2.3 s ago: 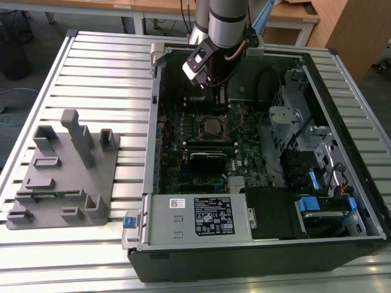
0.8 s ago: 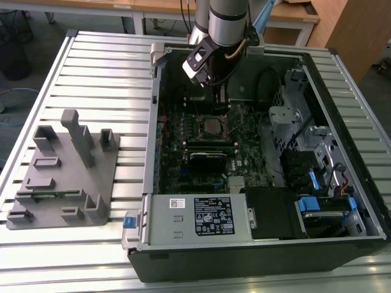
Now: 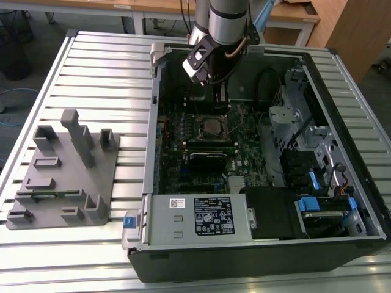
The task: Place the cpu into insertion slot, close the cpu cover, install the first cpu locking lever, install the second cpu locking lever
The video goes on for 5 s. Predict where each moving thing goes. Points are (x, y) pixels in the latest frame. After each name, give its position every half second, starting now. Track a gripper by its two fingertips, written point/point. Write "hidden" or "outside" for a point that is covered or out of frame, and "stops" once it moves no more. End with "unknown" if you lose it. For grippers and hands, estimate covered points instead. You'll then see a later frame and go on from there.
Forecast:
black robot gripper: (214, 113)/(219, 113) (215, 112)/(219, 112) (215, 111)/(219, 111) (215, 111)/(219, 111) (215, 110)/(219, 110) (216, 108)/(220, 108) (216, 106)/(220, 106) (216, 103)/(221, 103) stops

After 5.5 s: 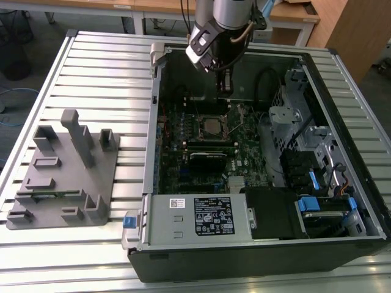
black robot gripper: (219, 103)/(223, 103) (220, 104)/(225, 104) (221, 104)/(225, 104) (221, 104)/(226, 104) (222, 104)/(226, 104) (222, 104)/(226, 104) (223, 104)/(227, 104) (224, 104)/(228, 104) (225, 104)/(229, 104) stops

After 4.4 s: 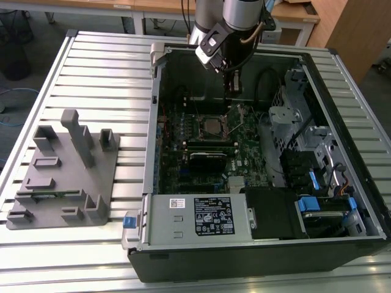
black robot gripper: (226, 104)/(230, 104) (227, 104)/(231, 104) (227, 104)/(232, 104) (228, 104)/(232, 104) (228, 104)/(232, 104) (228, 104)/(232, 104) (228, 104)/(233, 104) (229, 104)/(233, 104) (229, 104)/(233, 104) (234, 105)/(238, 105) (239, 106)/(243, 106)

